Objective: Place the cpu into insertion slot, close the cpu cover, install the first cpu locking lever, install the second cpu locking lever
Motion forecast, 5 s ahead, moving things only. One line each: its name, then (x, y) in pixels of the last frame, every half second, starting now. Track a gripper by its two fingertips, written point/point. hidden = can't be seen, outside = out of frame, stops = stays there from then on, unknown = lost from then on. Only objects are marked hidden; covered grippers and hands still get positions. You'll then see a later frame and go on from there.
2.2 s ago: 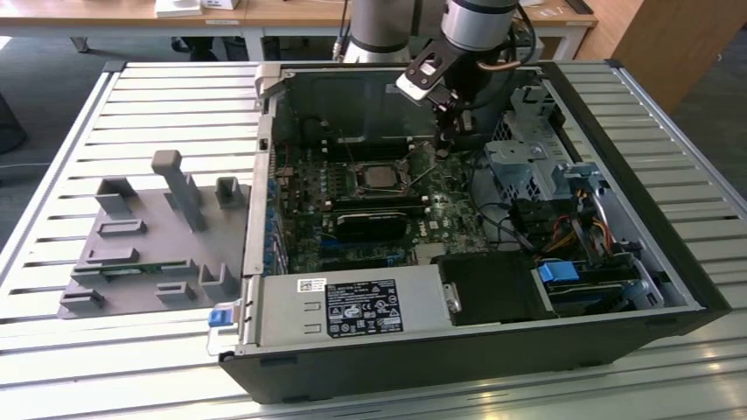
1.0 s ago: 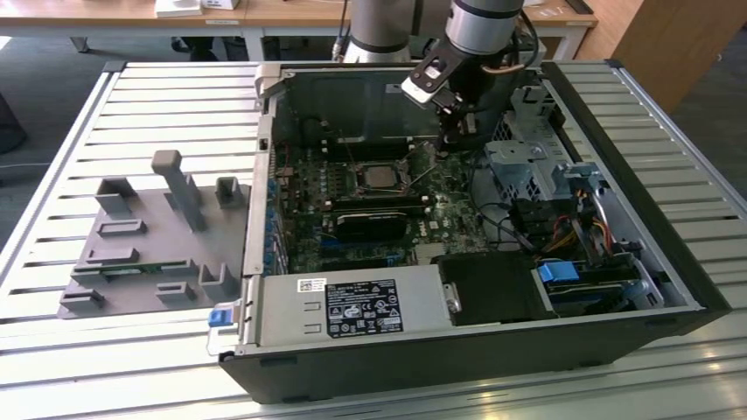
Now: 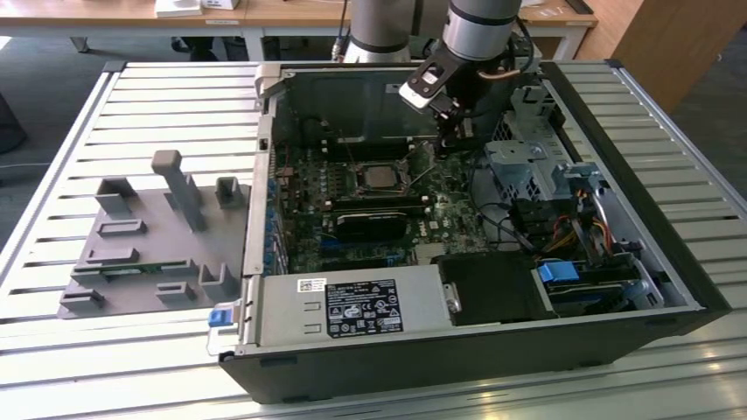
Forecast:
metal CPU socket cover: (417, 165) (416, 164) (414, 163) (413, 163) (412, 162) (410, 162) (407, 162) (405, 162) (401, 164) (395, 167) (388, 171)
gripper: (444, 166)/(444, 166) (439, 167)/(439, 166) (435, 167)/(435, 167) (433, 167)/(433, 167) (430, 167)/(430, 167) (426, 168)/(426, 168) (422, 168)/(422, 168) (417, 169)/(417, 169) (413, 169)/(413, 169) stops

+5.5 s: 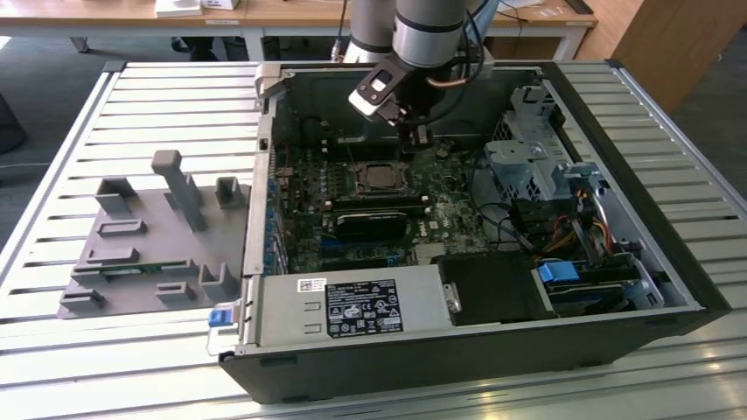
gripper: (404, 172)/(404, 172) (399, 173)/(399, 172) (394, 173)/(394, 173) (391, 173)/(391, 173) stops

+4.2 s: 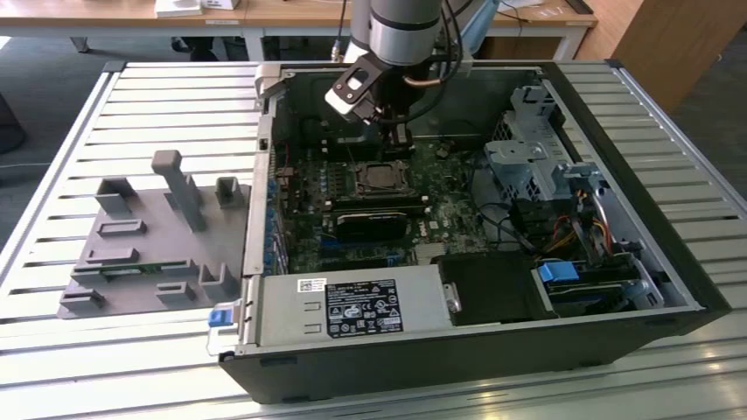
gripper: (387, 172)/(387, 172) (387, 170)/(387, 170) (387, 170)/(387, 170) (387, 168)/(387, 168) (387, 165)/(387, 165) (388, 160)/(387, 159) (388, 153)/(388, 152) stops

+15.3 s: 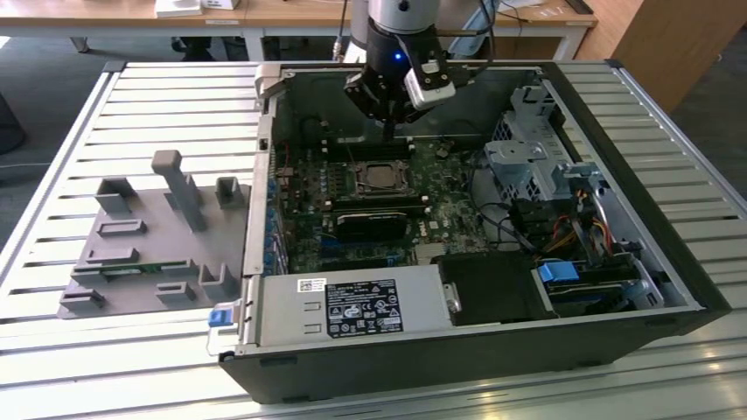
gripper: (387, 152)/(387, 151) (387, 152)/(387, 151) (382, 152)/(382, 152) (376, 152)/(376, 152) (376, 153)/(375, 153) (372, 154)/(372, 154) (364, 155)/(364, 155) (358, 156)/(357, 156) (351, 157)/(351, 157) (345, 158)/(345, 158) (341, 157)/(341, 157)

